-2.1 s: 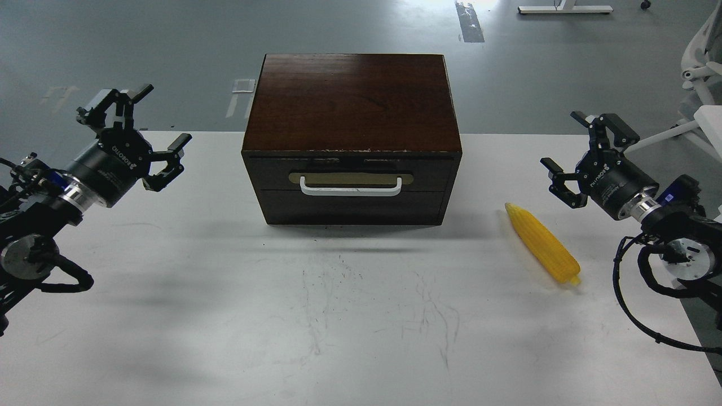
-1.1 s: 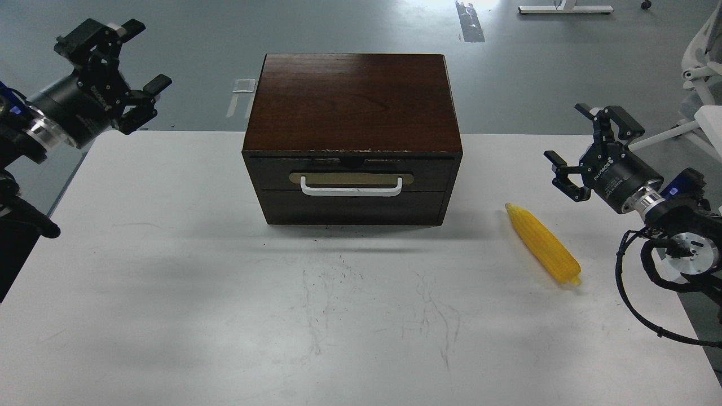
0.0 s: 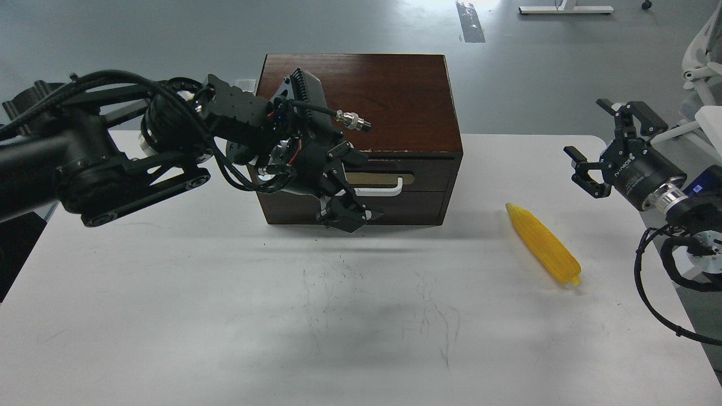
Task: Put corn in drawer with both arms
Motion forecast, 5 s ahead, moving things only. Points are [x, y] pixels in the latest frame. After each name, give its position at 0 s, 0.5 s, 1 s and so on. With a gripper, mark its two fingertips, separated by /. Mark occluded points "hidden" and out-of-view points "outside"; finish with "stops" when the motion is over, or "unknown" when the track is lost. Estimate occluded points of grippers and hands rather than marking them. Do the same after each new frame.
dark wooden drawer with white handle: [351, 176] [351, 176] [351, 176] [351, 176] [352, 178] [352, 186] [352, 196] stops
robot's left gripper: [382, 208]/[368, 157] [356, 218]/[345, 169] [352, 221]/[341, 173] [349, 228]/[338, 181] [355, 240]/[345, 192] [354, 262]/[349, 211] [359, 276]/[357, 222] [415, 234]/[400, 180] [268, 38]/[275, 90] [138, 72]/[171, 121] [147, 84]/[181, 129]
robot's right gripper: [606, 95]/[573, 138] [610, 95]/[577, 138] [611, 95]/[578, 139] [615, 97]/[581, 140] [624, 95]/[590, 139] [625, 94]/[591, 139] [625, 94]/[591, 139] [627, 94]/[593, 138] [631, 97]/[597, 142] [581, 126]/[576, 168] [567, 176]/[597, 187]

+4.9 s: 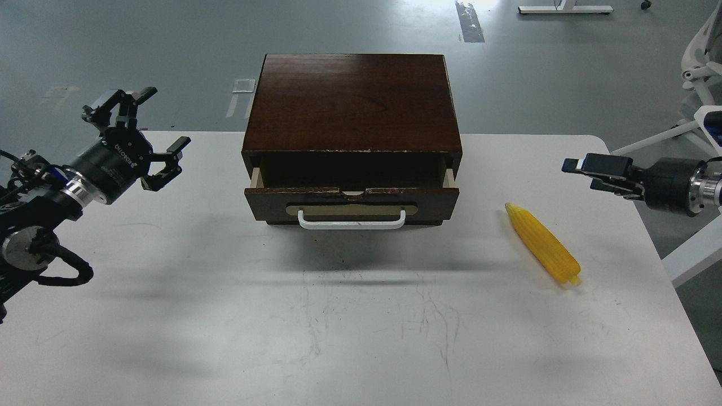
yellow corn cob: [544, 244] [544, 244] [544, 244] [529, 209] [484, 104] [377, 112] [332, 158] [337, 167] [340, 170] hidden hidden
robot's left gripper: [147, 81]/[181, 126] [147, 88]/[181, 132] [147, 88]/[180, 132] [144, 86]/[177, 131] [140, 80]/[175, 125] [125, 72]/[161, 118] [117, 71]/[154, 118] [119, 72]/[156, 118] [120, 72]/[156, 118] [121, 72]/[157, 118] [145, 78]/[179, 124]
robot's right gripper: [568, 163]/[595, 179] [543, 226]/[577, 222] [540, 239]/[552, 237] [551, 212]/[551, 212] [525, 86]/[525, 86] [392, 100]/[392, 100] [347, 153]/[347, 153] [352, 170]/[353, 150] [353, 178]/[354, 140] [370, 104]/[395, 58] [496, 14]/[504, 52]

